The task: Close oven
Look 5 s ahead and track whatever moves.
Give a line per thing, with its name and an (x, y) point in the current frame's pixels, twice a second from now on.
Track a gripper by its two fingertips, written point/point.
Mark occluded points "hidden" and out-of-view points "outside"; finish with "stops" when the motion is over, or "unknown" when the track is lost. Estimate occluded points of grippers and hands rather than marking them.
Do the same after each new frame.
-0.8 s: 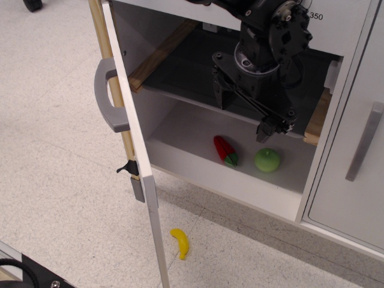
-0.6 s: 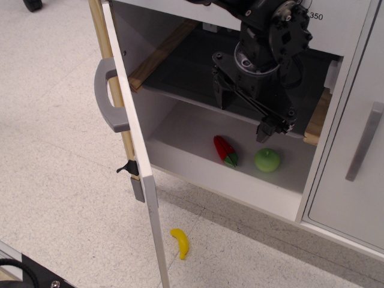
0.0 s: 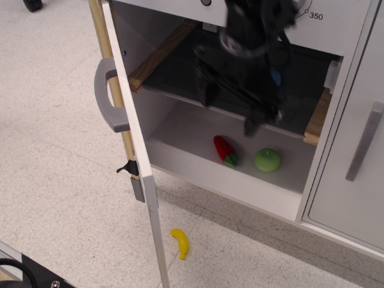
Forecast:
white oven door with window and gray handle: (140, 153) (141, 153) (141, 153) (142, 153) (172, 151) (193, 136) (200, 129) (200, 129) (200, 129) (204, 126) (212, 116)
black robot gripper: (206, 106)/(248, 135) (150, 84)/(202, 104) (139, 108)/(193, 116) (128, 132)/(185, 127) (176, 133)/(229, 121) (230, 112)/(277, 95) (241, 92)/(292, 75) (212, 117)/(273, 119) (199, 160)/(248, 179) (213, 149)/(259, 163) (237, 134)/(283, 144)

